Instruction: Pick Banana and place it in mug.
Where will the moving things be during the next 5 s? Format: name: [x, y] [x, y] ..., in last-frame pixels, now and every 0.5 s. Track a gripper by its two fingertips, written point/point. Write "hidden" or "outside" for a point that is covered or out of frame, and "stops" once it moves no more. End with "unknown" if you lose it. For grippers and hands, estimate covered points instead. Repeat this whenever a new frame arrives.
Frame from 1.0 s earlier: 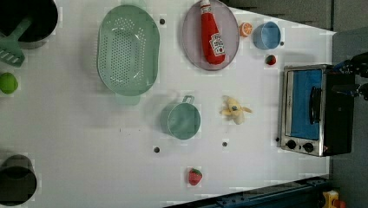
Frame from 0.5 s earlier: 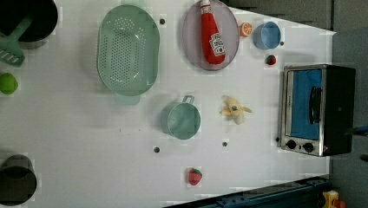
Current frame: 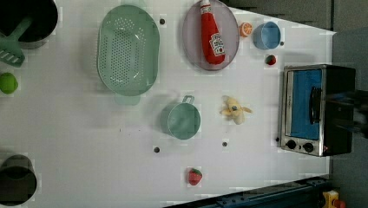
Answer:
peeled toy banana: [235, 110] [235, 110] [235, 110] [234, 110] [233, 104] [242, 105] [295, 103] [270, 107] [236, 112] [203, 118] [182, 119]
black robot gripper: [325, 99]/[332, 122] [249, 114]/[267, 127] [229, 112]/[247, 122] [221, 113]/[238, 122] [223, 112]/[232, 117] [232, 113]/[239, 118] [284, 113]/[290, 119] [257, 119]/[264, 125] [223, 124]/[230, 131] [189, 130]/[197, 137] [176, 119]/[191, 139]

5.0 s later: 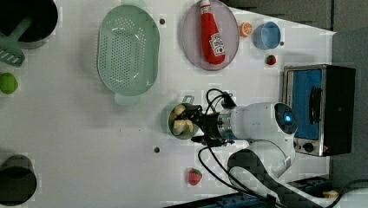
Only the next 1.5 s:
black robot gripper: [175, 118]/[191, 139] [192, 111]/[208, 133] outside outside

